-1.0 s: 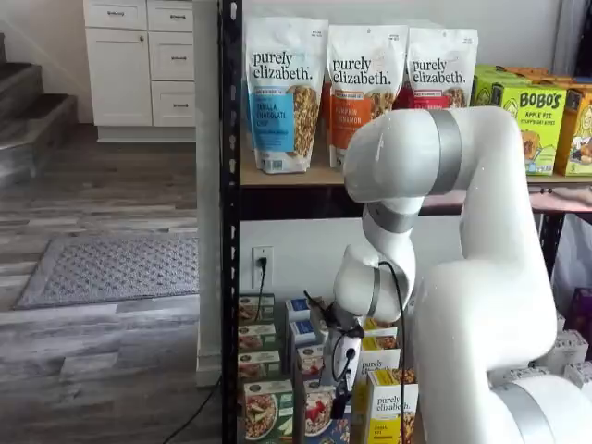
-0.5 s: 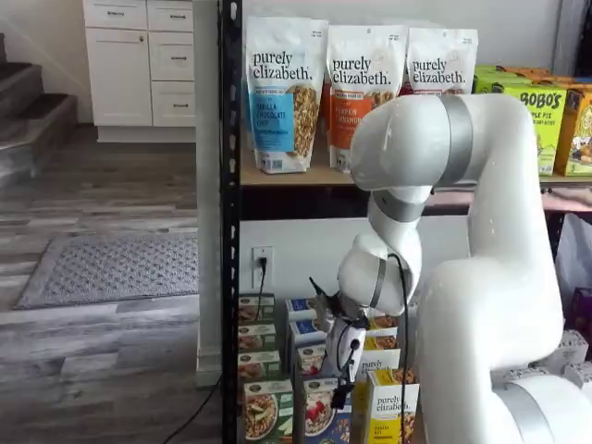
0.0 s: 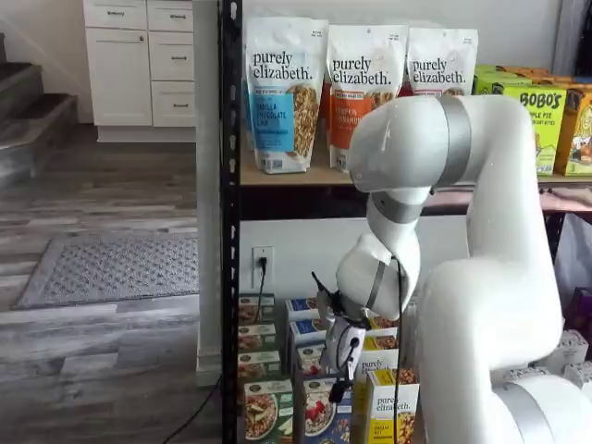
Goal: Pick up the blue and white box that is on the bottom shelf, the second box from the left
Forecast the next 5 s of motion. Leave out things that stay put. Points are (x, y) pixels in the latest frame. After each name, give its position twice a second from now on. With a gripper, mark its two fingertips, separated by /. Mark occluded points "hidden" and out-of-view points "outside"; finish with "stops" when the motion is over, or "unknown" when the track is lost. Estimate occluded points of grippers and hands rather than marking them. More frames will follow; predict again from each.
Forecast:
gripper: (334, 401)/(331, 386) (334, 401)/(331, 386) (334, 401)/(331, 386) (334, 402)/(331, 387) (331, 406)/(329, 391) (327, 410)/(326, 395) (327, 413)/(326, 399) (330, 415)/(328, 404) stops

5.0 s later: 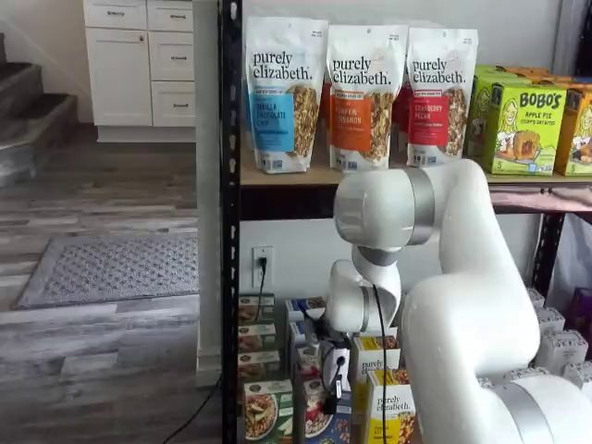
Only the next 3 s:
blue and white box: (326, 413) (327, 416) (331, 419) (337, 424) (339, 423) (338, 418) (338, 413)
gripper: (329, 414)/(328, 406) (329, 416)/(328, 408) (334, 420)/(333, 412) (341, 425)/(339, 416) (343, 423)/(341, 414) (342, 417)/(340, 408) (341, 412)/(339, 402)

